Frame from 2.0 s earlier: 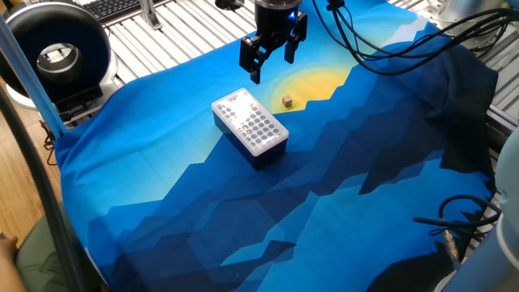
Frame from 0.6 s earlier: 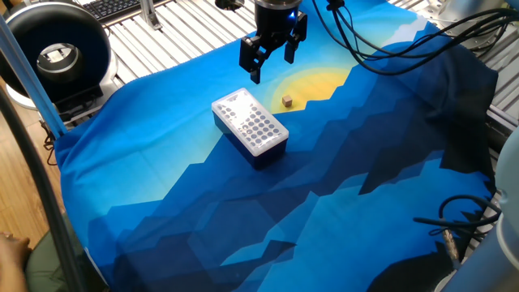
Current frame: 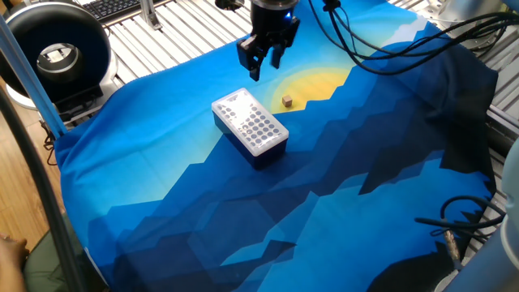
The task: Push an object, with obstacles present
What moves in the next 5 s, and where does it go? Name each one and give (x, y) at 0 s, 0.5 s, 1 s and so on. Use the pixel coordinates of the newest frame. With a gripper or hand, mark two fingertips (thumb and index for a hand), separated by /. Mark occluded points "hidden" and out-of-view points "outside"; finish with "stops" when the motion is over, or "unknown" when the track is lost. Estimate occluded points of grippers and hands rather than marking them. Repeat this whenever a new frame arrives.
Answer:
gripper: (263, 73)/(263, 73) (257, 70)/(258, 70) (262, 75)/(262, 75) (266, 78)/(266, 78) (272, 81)/(272, 80) (279, 82)/(280, 82) (294, 77)/(294, 77) (306, 74)/(306, 74) (315, 78)/(315, 78) (311, 78)/(311, 78) (290, 89)/(291, 89)

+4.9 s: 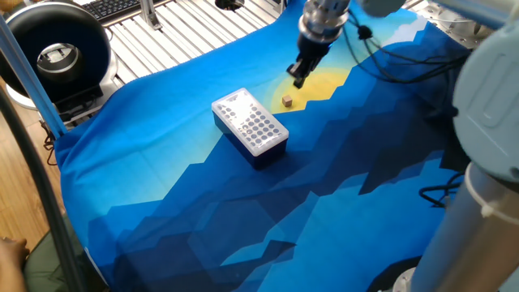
small wooden cube: (287, 101) (287, 101) (287, 101) (287, 101) (282, 98) (275, 93) (267, 89) (266, 88) (266, 88) (261, 92) hidden
gripper: (296, 86)/(296, 86) (289, 92)/(289, 92) (290, 96)/(290, 96) (294, 102)/(294, 102) (288, 106)/(289, 106) (281, 100)/(281, 100) (270, 93)/(271, 93) (275, 85)/(275, 85) (271, 82)/(271, 82) (264, 89)/(264, 89) (251, 94)/(252, 94)

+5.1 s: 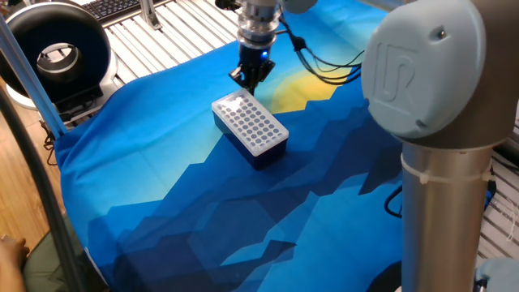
blue box with clear lid: (250, 128) (250, 128) (256, 124) (273, 112) (284, 109) stops
hand on the right: (6, 236)/(24, 239) (5, 235)/(23, 234) (58, 193)/(73, 190) (197, 140)/(214, 125) (252, 125)/(274, 103) (178, 209)/(200, 197) (178, 208)/(200, 196) (178, 208)/(200, 196) (178, 208)/(200, 196) (179, 207)/(203, 194) (263, 135)/(287, 140)
hand on the left: outside outside outside outside (10, 225)/(10, 233) (9, 229)/(3, 244) (6, 229)/(2, 244) (12, 229)/(4, 246) (12, 230)/(4, 247) (11, 230)/(3, 247) outside
gripper: (247, 96)/(247, 96) (235, 99)/(235, 99) (225, 102)/(226, 102) (216, 108)/(216, 108) (213, 111)/(213, 111) (219, 107)/(219, 107) (222, 99)/(223, 99) (226, 94)/(226, 94) (228, 94)/(229, 94) (216, 94)/(216, 94) (202, 99)/(202, 99)

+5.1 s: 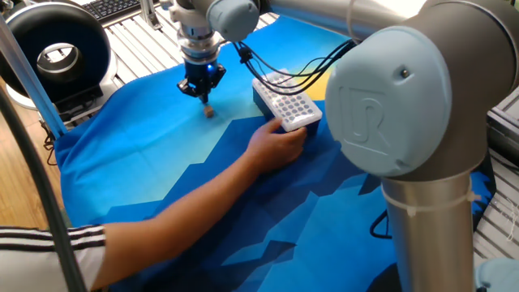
small wooden cube: (208, 111) (212, 116) (217, 122) (221, 127) (222, 128) (222, 128) (222, 128) (222, 128) (222, 128) (222, 128) (214, 129)
blue box with clear lid: (286, 106) (281, 102) (275, 97) (268, 92) stops
hand on the right: (280, 121)/(303, 129) (277, 119)/(299, 127) (272, 117)/(293, 124) (268, 115)/(288, 121) (229, 155)/(250, 152) (190, 195)/(212, 183) (191, 195)/(213, 184) (191, 195)/(213, 184) (190, 195)/(212, 183) (204, 138)/(218, 132) (208, 127)/(222, 124)
gripper: (200, 100)/(201, 100) (200, 108)/(201, 108) (207, 115)/(207, 115) (214, 122)/(214, 122) (226, 112)/(226, 111) (234, 92)/(235, 92) (253, 73)/(253, 73) (261, 69)/(261, 68) (251, 67)/(251, 67) stops

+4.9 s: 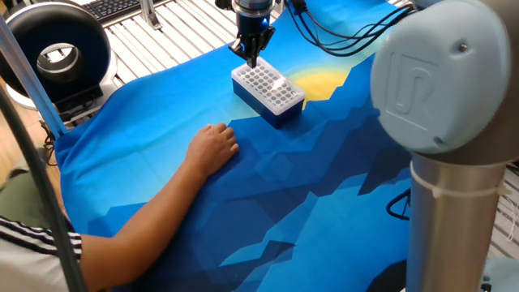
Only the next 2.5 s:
hand on the right: (208, 127)/(222, 124) (207, 130)/(223, 127) (207, 142)/(225, 138) (203, 163)/(228, 159) (205, 165)/(231, 162) (206, 166)/(232, 163)
gripper: (248, 67)/(248, 66) (250, 66)/(251, 66) (244, 67)/(245, 67) (241, 65)/(242, 65) (253, 49)/(254, 49) (266, 42)/(266, 42)

